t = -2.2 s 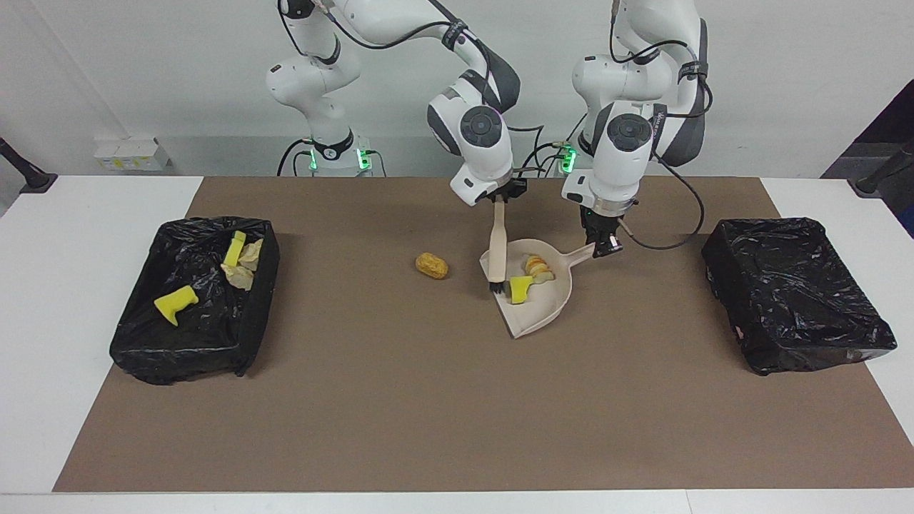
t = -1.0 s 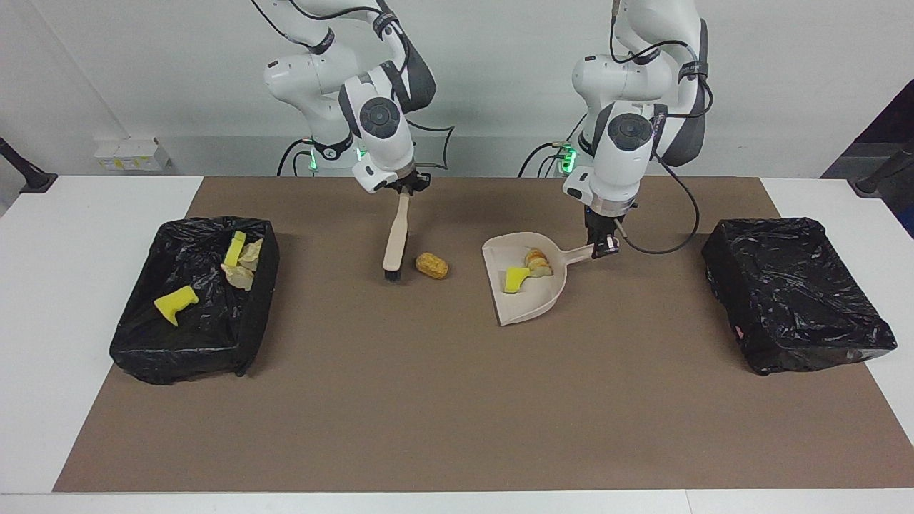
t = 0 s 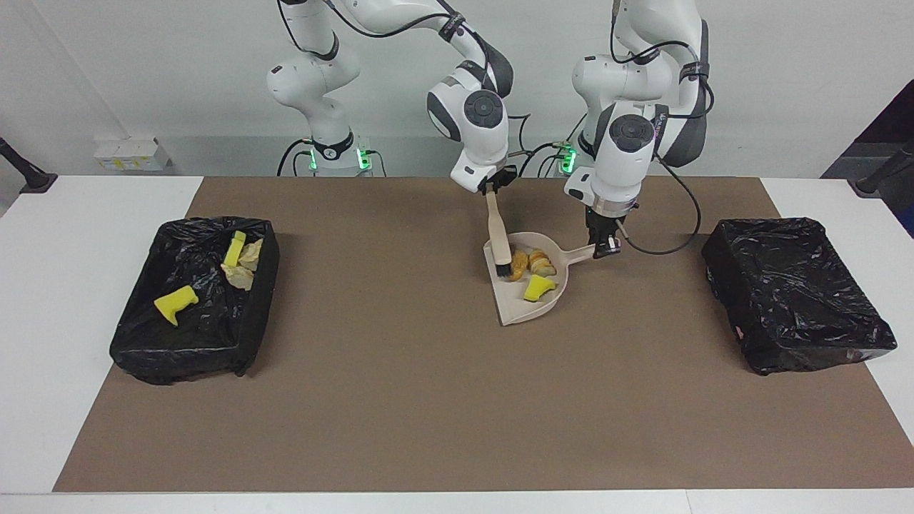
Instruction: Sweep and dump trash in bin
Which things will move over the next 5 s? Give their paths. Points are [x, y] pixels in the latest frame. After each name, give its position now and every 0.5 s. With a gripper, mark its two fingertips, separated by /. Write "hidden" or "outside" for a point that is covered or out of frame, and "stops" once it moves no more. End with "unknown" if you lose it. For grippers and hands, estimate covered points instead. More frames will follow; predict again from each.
beige hand brush: [497, 233] [491, 226] [485, 211] [484, 206] [484, 207] [484, 213] stops
beige dustpan: [530, 274] [541, 283] [574, 291] [655, 292] [761, 275] [833, 251] [857, 250] [849, 251] [861, 247] [869, 255] [879, 259]
golden-brown bread roll: [518, 266] [527, 275] [558, 285] [639, 289] [744, 274] [816, 253] [821, 263] [770, 283] [765, 295] stops
small striped croissant: [541, 263] [551, 270] [578, 273] [649, 273] [742, 255] [814, 231] [828, 240] [788, 259] [767, 273] stops
yellow sponge piece: [538, 288] [551, 294] [589, 302] [673, 301] [782, 280] [856, 254] [878, 255] [855, 260] [863, 259] [861, 268] [850, 281]
robot's left gripper: [593, 247]/[598, 257] [601, 249]/[607, 259] [622, 249]/[631, 258] [696, 236]/[709, 245] [784, 203]/[798, 210] [878, 174]/[896, 179] [908, 170]/outside [913, 178]/outside outside outside outside
robot's right gripper: [485, 193]/[495, 191] [480, 186]/[490, 184] [475, 172]/[484, 171] [475, 172]/[485, 172] [477, 177]/[486, 177] [477, 186]/[486, 186] [476, 211]/[497, 212] [435, 252]/[471, 257] [339, 287]/[378, 294] [265, 244]/[309, 252] [220, 184]/[269, 193]

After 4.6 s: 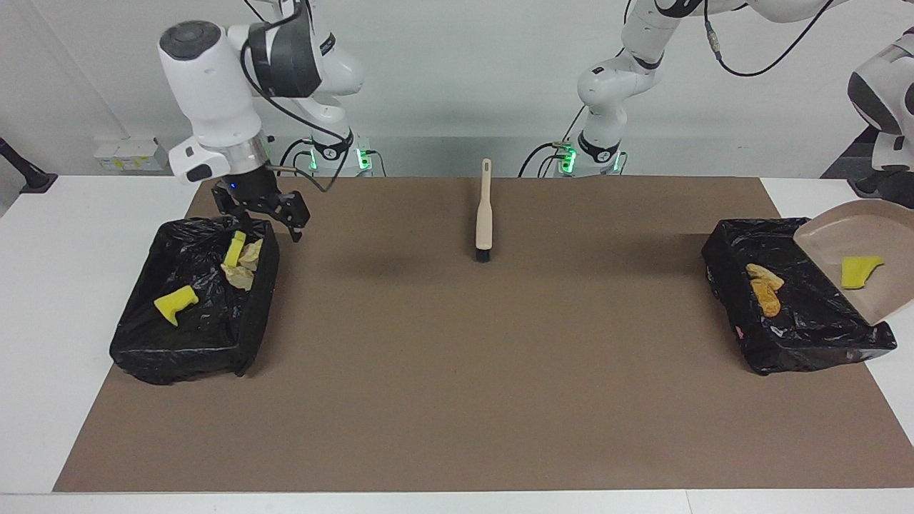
beige dustpan: [870, 257] [881, 259] [878, 260] [821, 274] [761, 295] [643, 302] [532, 325] [492, 345] [480, 354] stops
yellow sponge piece: [860, 270] [847, 283] [827, 308] hidden [830, 311] stops
robot's left gripper: outside outside outside [892, 199]/[910, 209] [788, 210]/[807, 216] [654, 217]/[670, 221] [533, 247]/[547, 249] [486, 274]/[500, 276] [477, 287]/[490, 288] [482, 283]/[521, 285] [559, 265]/[603, 265]
robot's right gripper: [249, 229]/[294, 237] [215, 177]/[265, 185] [206, 173]/[259, 181] [216, 175]/[269, 181] stops

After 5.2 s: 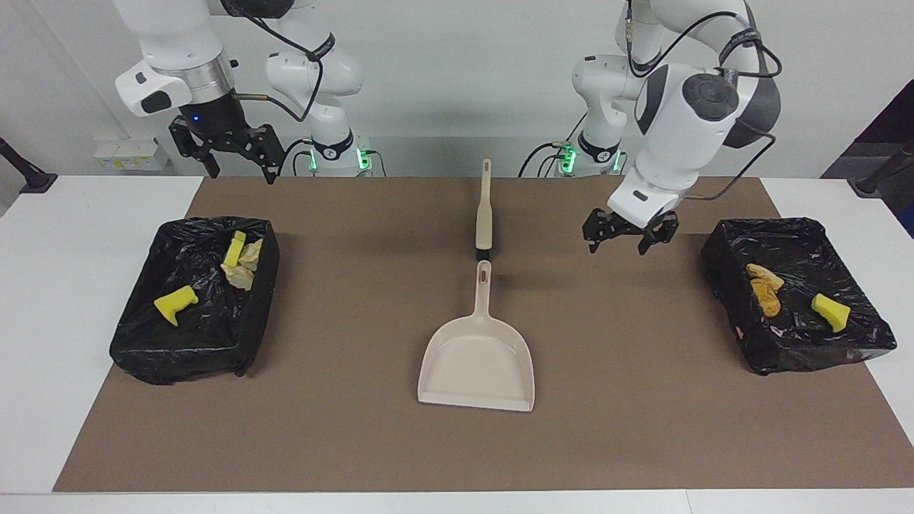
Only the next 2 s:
robot's left gripper: [596, 249]/[641, 250] [667, 212]/[715, 216] [709, 175]/[760, 179] [707, 170]/[759, 172] [704, 168]/[754, 170]

